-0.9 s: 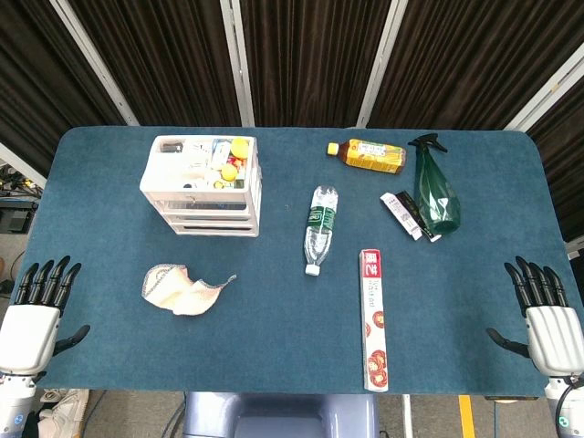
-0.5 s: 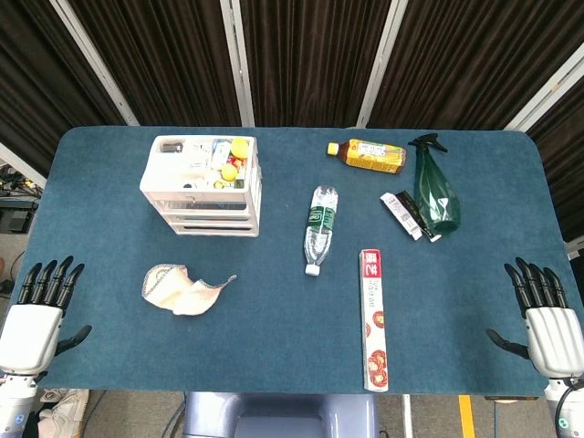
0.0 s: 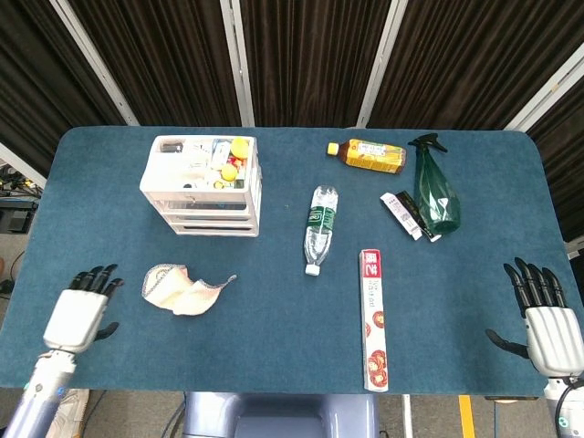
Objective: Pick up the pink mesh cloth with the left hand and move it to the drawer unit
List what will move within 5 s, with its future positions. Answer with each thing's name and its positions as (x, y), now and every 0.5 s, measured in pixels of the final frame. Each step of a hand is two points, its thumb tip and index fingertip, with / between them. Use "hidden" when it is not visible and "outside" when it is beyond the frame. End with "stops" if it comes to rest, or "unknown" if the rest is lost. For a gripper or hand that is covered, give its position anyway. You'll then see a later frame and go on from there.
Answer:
pink mesh cloth: (181, 290) (182, 290) (189, 291) (192, 279) (179, 254) (158, 240) (144, 228) (134, 218) (138, 215) (141, 216) (141, 220)
left robot hand: (118, 324)/(122, 280) (164, 308)/(171, 271) (173, 302)/(179, 276) (176, 287)/(178, 267) (163, 267)/(158, 244) (144, 255)/(137, 232) (131, 245)/(123, 221) (121, 235)/(114, 211) (125, 231)/(118, 207) (127, 232)/(121, 208) (128, 235)/(122, 212)

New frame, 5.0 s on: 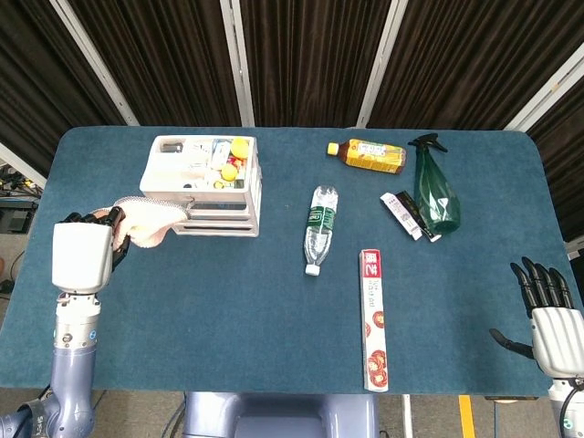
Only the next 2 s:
pink mesh cloth: (141, 220) (145, 229) (151, 234) (159, 239) (170, 249)
left robot hand: (128, 235)/(122, 212) (131, 244)/(126, 220) (138, 248)/(133, 224) (146, 253)/(144, 227) (156, 263)/(164, 232)

